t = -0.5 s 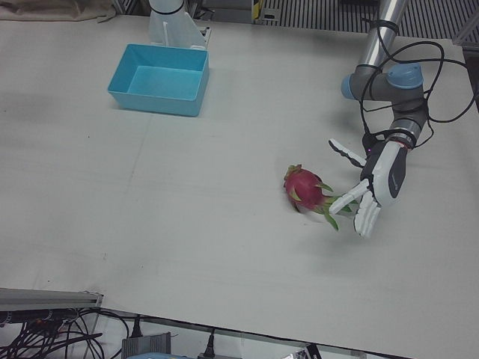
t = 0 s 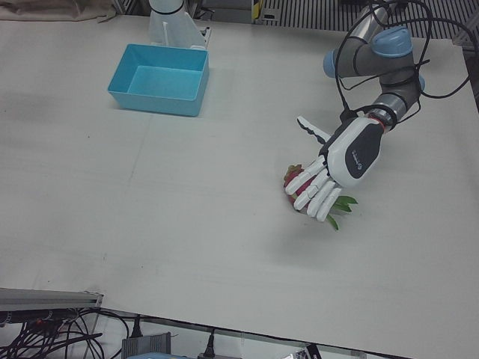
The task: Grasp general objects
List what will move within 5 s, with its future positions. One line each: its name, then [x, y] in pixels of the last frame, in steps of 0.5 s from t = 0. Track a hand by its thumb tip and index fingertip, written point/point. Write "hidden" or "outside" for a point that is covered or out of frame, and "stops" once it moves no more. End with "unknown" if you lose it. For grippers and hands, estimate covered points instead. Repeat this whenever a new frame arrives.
five-fingered robot hand: [299, 118]/[287, 191] [311, 113]/[302, 180] [324, 107]/[316, 169] [336, 102]/[330, 158] [340, 109]/[332, 163] [342, 116]/[332, 169] [343, 126]/[329, 175] [338, 138]/[318, 184] [333, 149]/[307, 192] [325, 153]/[297, 197] [322, 158]/[295, 203]

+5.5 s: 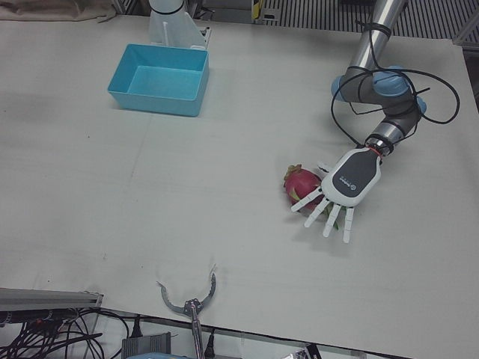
pink dragon fruit: [311, 191] [310, 189] [309, 186] [304, 177] [290, 155] [277, 134] [261, 111] [242, 82] [222, 54] [202, 41] [182, 29]
five-fingered robot hand: [318, 164]/[293, 209] [314, 162]/[295, 206] [309, 160]/[297, 203] [301, 151]/[294, 194] [287, 130]/[281, 174] [274, 109]/[267, 154] [260, 85]/[251, 130] [246, 56]/[227, 101] [232, 27]/[203, 72] [214, 15]/[183, 57] [195, 4]/[164, 43]

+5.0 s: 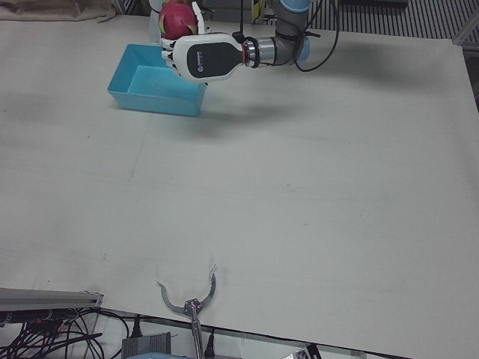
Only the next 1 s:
pink dragon fruit: [180, 28] [168, 23] [159, 19]
five-fingered robot hand: [194, 3]/[162, 42] [181, 1]/[151, 36] [170, 0]/[141, 31]

